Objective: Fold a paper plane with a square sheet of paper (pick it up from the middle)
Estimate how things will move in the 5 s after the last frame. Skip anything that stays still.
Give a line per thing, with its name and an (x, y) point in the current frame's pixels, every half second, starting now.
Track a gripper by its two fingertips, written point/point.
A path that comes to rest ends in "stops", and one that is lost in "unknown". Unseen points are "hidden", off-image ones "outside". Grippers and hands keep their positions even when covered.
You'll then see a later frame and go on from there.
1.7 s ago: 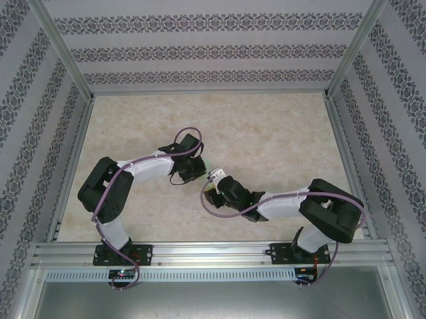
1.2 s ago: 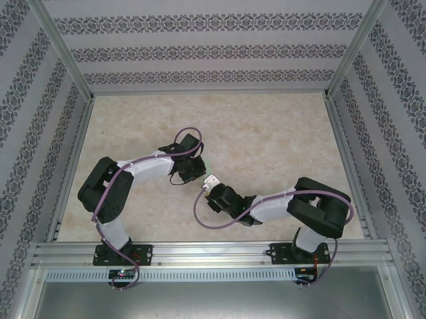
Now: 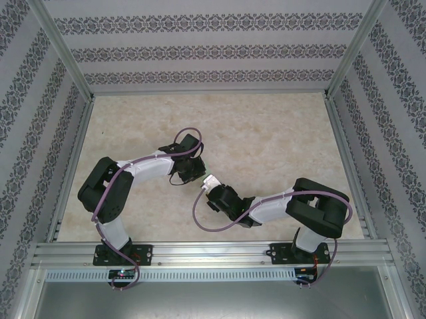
robot's left gripper: (200, 176)/(201, 175) (198, 176)/(202, 174) (191, 164)/(198, 160) (201, 169)/(207, 165) (206, 170)/(211, 166) stops

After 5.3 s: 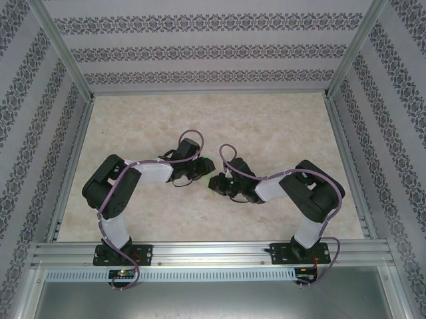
robot's right gripper: (208, 186)/(209, 186) (213, 188)/(213, 188) (214, 189)/(217, 190) (207, 184)/(207, 184) (210, 187)/(210, 187) (212, 192)/(212, 192) (214, 197)/(214, 197) (207, 185)/(207, 185) (209, 187)/(209, 187) (211, 191)/(211, 191) (216, 200)/(216, 200)

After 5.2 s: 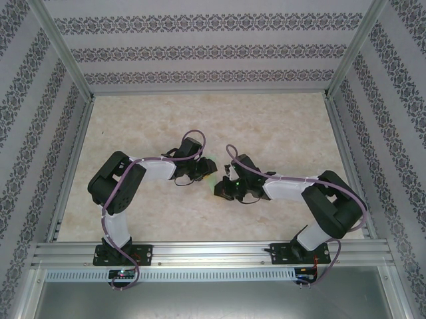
robot's left gripper: (209, 174)/(215, 171) (209, 174)/(215, 171) (209, 171)/(215, 168) (207, 162)/(214, 159) (208, 172)/(214, 169) (205, 163)/(211, 161) (197, 151)/(202, 148) (194, 143)/(200, 140) (201, 168)/(207, 165) (199, 164)/(205, 161) (197, 163)/(203, 161)

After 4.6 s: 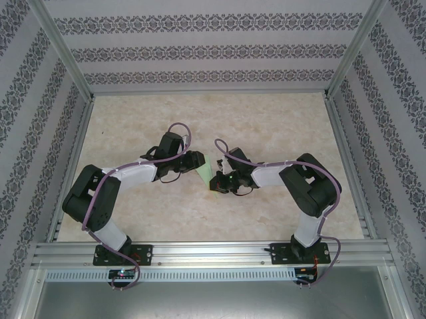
robot's left gripper: (198, 164)/(204, 161) (197, 163)/(203, 160) (195, 167)/(201, 164) (197, 167)/(203, 164) (204, 169)/(210, 166) stops
robot's right gripper: (209, 191)/(209, 191) (208, 191)/(208, 191) (208, 190)/(208, 190) (208, 190)/(208, 190) (208, 190)/(208, 190) (209, 190)/(209, 190) (214, 197)/(214, 197) (218, 195)/(218, 195) (211, 196)/(211, 196) (214, 198)/(214, 198) (207, 190)/(207, 190)

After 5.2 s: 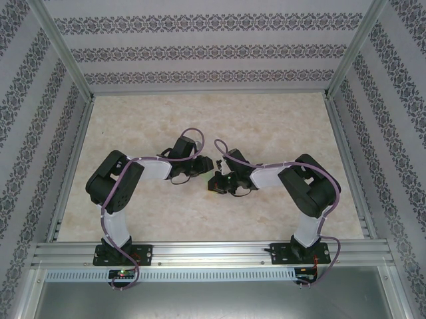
robot's left gripper: (207, 169)/(212, 167) (201, 162)/(207, 159) (194, 155)/(200, 152) (190, 151)/(197, 147) (190, 165)/(203, 160) (195, 171)/(209, 168) (195, 174)/(196, 174) (190, 181)/(191, 181) stops
robot's right gripper: (208, 190)/(208, 190) (208, 191)/(208, 191) (209, 191)/(209, 191) (209, 190)/(212, 191) (218, 172)/(224, 174) (221, 177)/(228, 179) (217, 177)/(225, 180) (207, 177)/(216, 179) (203, 180)/(212, 181) stops

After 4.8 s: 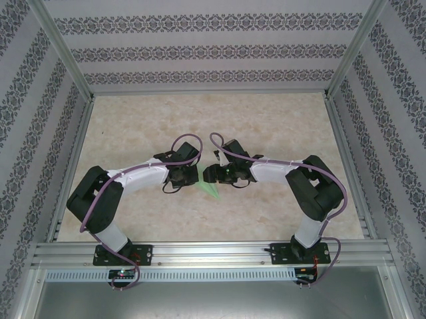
green paper sheet: (204, 178) (204, 178) (204, 178) (204, 178) (205, 176) (211, 169) (215, 169) (220, 169) stops
robot's left gripper: (191, 181)/(191, 181) (191, 180)/(191, 180) (191, 181)/(191, 180) (191, 181)/(191, 181) (191, 181)/(192, 181) (188, 172)/(195, 170) (180, 172)/(187, 169) stops
robot's right gripper: (204, 179)/(214, 180) (200, 182)/(209, 182) (204, 186)/(210, 186) (205, 185)/(209, 184) (206, 185)/(207, 185) (218, 175)/(218, 175) (222, 180)/(225, 180) (219, 179)/(223, 179) (219, 178)/(223, 178) (219, 179)/(224, 179) (219, 167)/(229, 168)

